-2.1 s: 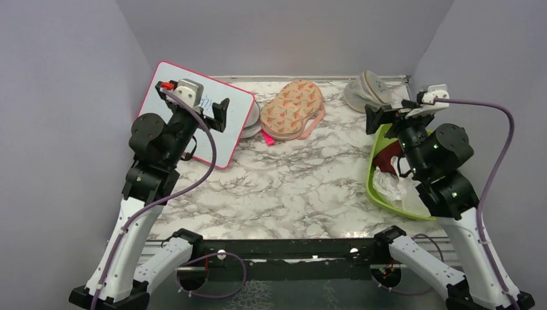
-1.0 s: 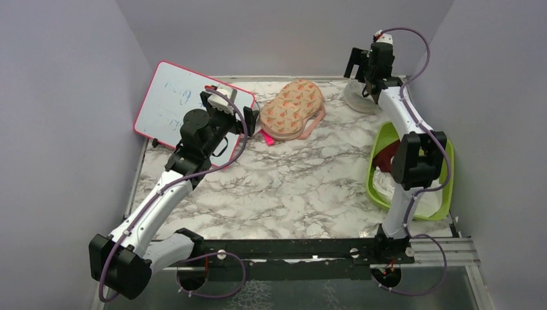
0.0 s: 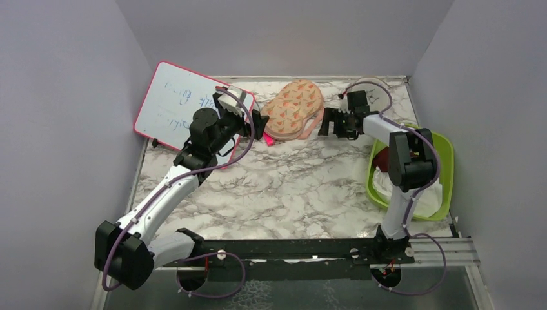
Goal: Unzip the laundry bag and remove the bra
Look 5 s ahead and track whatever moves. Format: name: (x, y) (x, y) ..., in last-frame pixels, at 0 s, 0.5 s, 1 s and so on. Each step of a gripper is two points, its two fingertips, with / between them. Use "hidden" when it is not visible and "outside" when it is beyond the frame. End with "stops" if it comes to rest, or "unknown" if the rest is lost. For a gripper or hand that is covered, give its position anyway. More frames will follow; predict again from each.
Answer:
white mesh laundry bag: (368, 93) (368, 93) (368, 93) (368, 97) (369, 102) (319, 140) (316, 157) (317, 162) (317, 162) (314, 162) (307, 162)
robot's left gripper: (243, 103)/(269, 116) (245, 106)/(270, 117) (247, 107)/(271, 118) (249, 108)/(273, 119) (249, 110)/(273, 120) (250, 110)/(274, 120) (252, 113)/(275, 123) (256, 114)/(278, 124) (268, 120)/(289, 132) stops
robot's right gripper: (319, 134)/(338, 136) (293, 164)/(311, 160) (326, 99)/(350, 102) (348, 95)/(365, 97) (354, 115)/(356, 115) (321, 151)/(323, 150) (290, 183)/(302, 178) (283, 163)/(300, 155) (329, 148)/(351, 152) (323, 155)/(342, 156) (303, 170)/(315, 166)

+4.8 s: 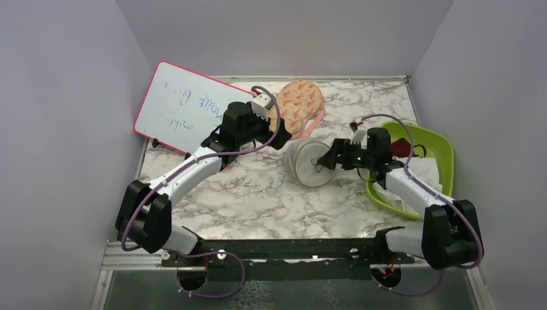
white mesh laundry bag: (310, 162) (304, 161) (297, 161) (293, 159) (291, 156) (291, 153) (295, 153) (299, 154) stops
robot's left gripper: (271, 123)/(291, 135) (274, 124)/(294, 137) (296, 146)/(316, 164) (300, 167)/(315, 181) (302, 168)/(313, 178) (303, 168)/(304, 169) (303, 159)/(304, 160) (302, 159)/(303, 160) (305, 161)/(306, 162) stops
robot's right gripper: (317, 161)/(333, 160) (304, 167)/(318, 161) (336, 142)/(358, 137) (360, 142)/(385, 140) (358, 143)/(383, 142) (352, 142)/(378, 142) (324, 172)/(333, 162) (310, 174)/(317, 161) (309, 167)/(315, 156) (310, 162)/(316, 153) (313, 159)/(316, 154)

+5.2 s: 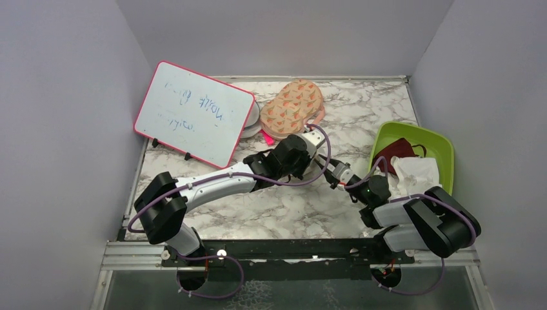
white mesh laundry bag: (301, 156) (301, 156) (301, 156) (301, 156) (300, 158) (298, 159) (298, 159) (299, 160) (298, 160) (295, 161) (294, 165)
robot's left gripper: (308, 163)/(309, 164) (308, 163)/(309, 164) (308, 163)/(309, 164) (306, 163)/(307, 164) (292, 164)/(293, 166) (290, 158)/(304, 170) (298, 156)/(308, 163) (300, 161)/(301, 163) (291, 158)/(292, 159) (288, 165)/(288, 167) (287, 157)/(298, 172)
robot's right gripper: (315, 158)/(318, 154) (316, 157)/(318, 154) (316, 156)/(317, 155) (317, 151)/(318, 150) (316, 155)/(317, 154) (310, 160)/(311, 159) (310, 160)/(311, 159) (309, 159)/(309, 158) (309, 138)/(310, 137) (304, 138)/(304, 137) (310, 148)/(310, 147)

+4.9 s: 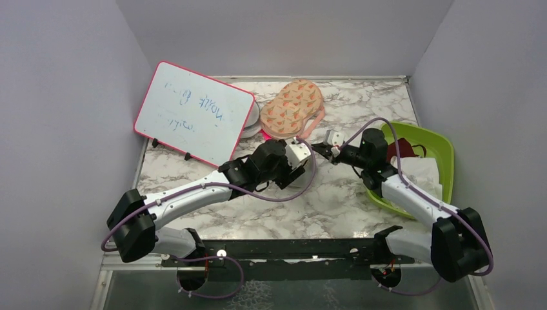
white mesh laundry bag: (293, 163) (298, 172) (298, 173) (293, 174) (289, 178) (290, 170) (293, 167) (294, 167) (291, 170) (287, 177) (291, 169)
robot's left gripper: (285, 159)/(294, 173) (301, 149)/(310, 156) (303, 153)/(304, 154) (295, 149)/(296, 151) (287, 160)/(288, 162) (282, 163)/(289, 169) (288, 150)/(300, 158) (291, 149)/(298, 154) (288, 153)/(289, 154) (281, 160)/(283, 161) (282, 153)/(294, 165)
robot's right gripper: (310, 147)/(310, 146) (309, 150)/(310, 149) (309, 151)/(309, 150) (308, 144)/(308, 143) (300, 142)/(300, 141) (303, 138)/(304, 137) (305, 147)/(305, 146) (306, 150)/(306, 148) (306, 148)/(307, 147) (305, 140)/(306, 139) (304, 142)/(304, 141)

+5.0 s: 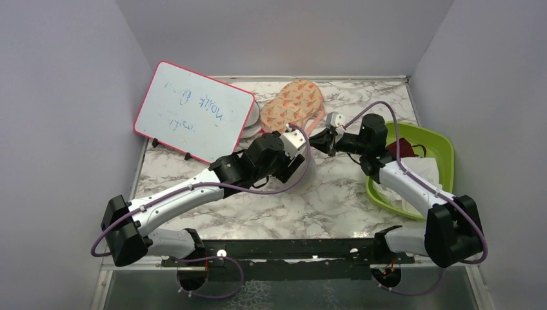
white mesh laundry bag: (291, 169) (294, 169) (291, 170) (289, 170) (284, 167) (279, 162) (277, 163) (273, 165) (267, 167) (263, 166) (262, 166)
black bra: hidden hidden (288, 168) (289, 171) (286, 168) (285, 163) stops
robot's left gripper: (282, 152)/(294, 164) (287, 150)/(290, 153) (288, 144)/(289, 146) (286, 141)/(288, 142) (278, 133)/(280, 134) (271, 125)/(272, 125) (268, 128)/(270, 129) (254, 143)/(255, 144) (235, 151)/(242, 153) (235, 95)/(260, 101) (222, 72)/(257, 79)
robot's right gripper: (304, 142)/(304, 141) (304, 144)/(305, 143) (302, 145)/(302, 144) (298, 143)/(298, 138) (303, 149)/(316, 131) (293, 160)/(307, 156) (297, 173)/(318, 171) (307, 152)/(329, 149) (309, 150)/(331, 143) (305, 157)/(324, 144) (291, 168)/(311, 152)

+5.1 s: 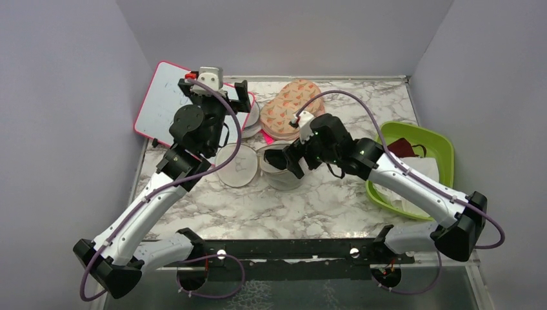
white mesh laundry bag: (262, 166) (262, 166) (262, 166) (262, 166) (262, 166) (262, 166) (262, 166) (257, 170) (251, 174) stops
black bra: (282, 159) (282, 159) hidden hidden hidden hidden hidden (273, 162) (271, 159) (275, 149) (280, 133)
robot's left gripper: (209, 77)/(245, 80) (172, 89)/(206, 82) stops
robot's right gripper: (288, 167)/(307, 149) (262, 163)/(273, 147) (271, 163)/(277, 154) (273, 162)/(279, 153) (270, 157)/(275, 150) (272, 161)/(278, 153) (276, 159)/(276, 159) (262, 159)/(262, 158) (267, 145)/(268, 144) (265, 140)/(266, 139) (269, 125)/(269, 124)

